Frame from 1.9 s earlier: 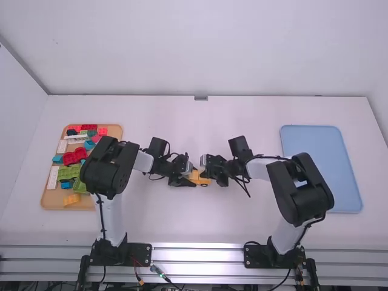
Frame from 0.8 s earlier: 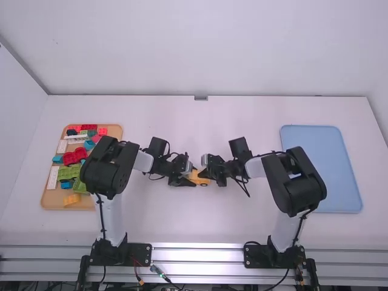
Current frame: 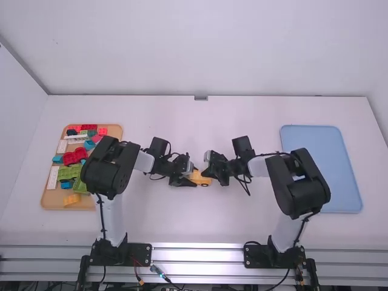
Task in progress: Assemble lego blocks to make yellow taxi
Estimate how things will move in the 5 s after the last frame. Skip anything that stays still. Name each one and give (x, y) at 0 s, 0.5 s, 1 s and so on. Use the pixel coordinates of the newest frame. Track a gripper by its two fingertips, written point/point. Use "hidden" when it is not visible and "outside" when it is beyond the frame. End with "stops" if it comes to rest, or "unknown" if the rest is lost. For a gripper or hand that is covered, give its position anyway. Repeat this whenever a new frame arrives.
robot's left gripper: (197, 171)/(196, 183) (198, 169)/(197, 181) (197, 166)/(196, 187) (173, 147)/(179, 168) (110, 149)/(132, 145) (83, 176)/(101, 155) (62, 206)/(67, 181) (62, 206)/(64, 187) (69, 204)/(70, 193) (69, 202)/(69, 192) (71, 201)/(71, 198)
robot's right gripper: (202, 174)/(202, 174) (210, 167)/(219, 146) (216, 162)/(230, 144) (216, 161)/(230, 143) (214, 151)/(228, 132) (218, 148)/(232, 130) stops

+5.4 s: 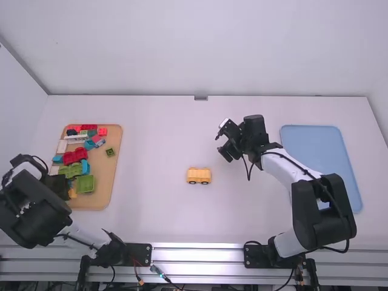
yellow lego roof brick: (69, 195) (87, 157) (136, 153) (164, 166) (167, 174) stops
robot's left gripper: (68, 198)/(68, 195) (74, 159)/(77, 155) (137, 149)/(140, 151) (164, 165)/(164, 169) (165, 171)/(165, 175) (167, 163)/(166, 184) (163, 159)/(163, 181) (165, 161)/(169, 183) (161, 162)/(164, 183) (163, 166)/(165, 185) (164, 170)/(164, 178)
robot's right gripper: (219, 148)/(233, 130) (219, 148)/(233, 130) (219, 150)/(233, 132) (219, 153)/(234, 135) (220, 154)/(234, 137) (220, 154)/(234, 137) (219, 155)/(233, 137) (214, 167)/(221, 145) (211, 172)/(215, 149) stops

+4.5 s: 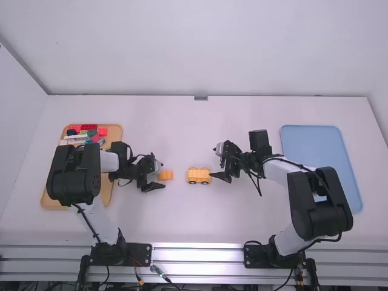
yellow lego roof brick: (165, 175) (166, 175) (166, 171) (166, 161) (170, 158) (178, 162) (185, 166) (191, 166) stops
robot's left gripper: (163, 166)/(165, 185) (164, 170)/(164, 178) (164, 173)/(165, 178) (163, 158)/(164, 162) (173, 156)/(174, 160) (181, 163)/(181, 168) (182, 163)/(182, 168) (191, 164)/(191, 169) stops
robot's right gripper: (210, 173)/(213, 150) (210, 174)/(213, 150) (210, 174)/(213, 150) (211, 179)/(215, 156) (205, 187)/(208, 165) (202, 183)/(204, 161) (200, 184)/(201, 164) (201, 180)/(201, 167) (200, 180)/(201, 167) (201, 179)/(204, 166) (202, 181)/(206, 168)

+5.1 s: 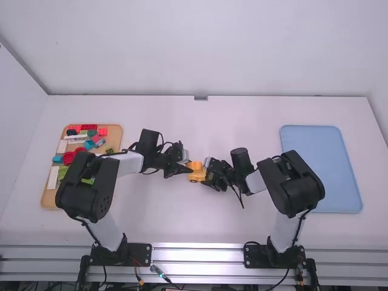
yellow lego roof brick: (194, 165) (194, 165) (194, 166) (194, 167) (194, 168) (194, 169) (195, 171) (198, 172) stops
robot's left gripper: (191, 163)/(192, 168) (191, 163)/(192, 168) (191, 164)/(192, 169) (191, 164)/(192, 169) (191, 167)/(191, 172) (191, 167)/(191, 172) (194, 169)/(194, 174) (195, 169)/(195, 173) stops

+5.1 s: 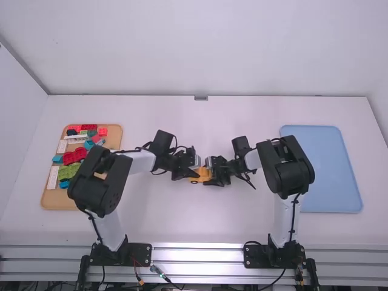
yellow wheeled lego car base: (201, 175) (202, 175) (202, 175) (202, 175) (201, 175) (200, 175) (210, 166) (227, 150) (255, 137) (300, 148) (306, 163)
yellow lego roof brick: (201, 172) (202, 171) (202, 171) (202, 171) (201, 171) (200, 171) (210, 162) (228, 146) (256, 134) (301, 145) (308, 159)
robot's left gripper: (199, 170)/(199, 175) (200, 169)/(200, 174) (200, 169)/(200, 174) (200, 169)/(200, 174) (200, 169)/(200, 175) (201, 171)/(201, 181) (190, 154)/(192, 177) (168, 142)/(175, 163) (162, 128)/(175, 146) (161, 126)/(175, 143) (151, 129)/(170, 139)
robot's right gripper: (203, 182)/(202, 169) (204, 181)/(203, 168) (204, 182)/(203, 168) (204, 182)/(203, 168) (204, 182)/(203, 168) (203, 183)/(201, 169) (203, 182)/(201, 168) (208, 169)/(209, 157) (257, 136)/(268, 129) (296, 157)/(312, 159) (297, 163)/(321, 170)

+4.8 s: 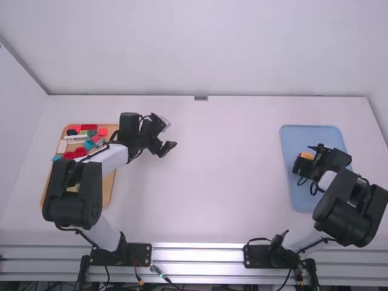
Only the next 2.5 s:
robot's left gripper: (160, 127)/(175, 142) (142, 133)/(163, 138) (127, 125)/(148, 126) (124, 124)/(140, 125) (126, 147)/(133, 147) (130, 170)/(130, 170)
robot's right gripper: (297, 162)/(320, 168) (298, 153)/(323, 160) (289, 141)/(313, 145) (268, 150)/(283, 151) (269, 174)/(275, 175) (274, 173)/(274, 173)

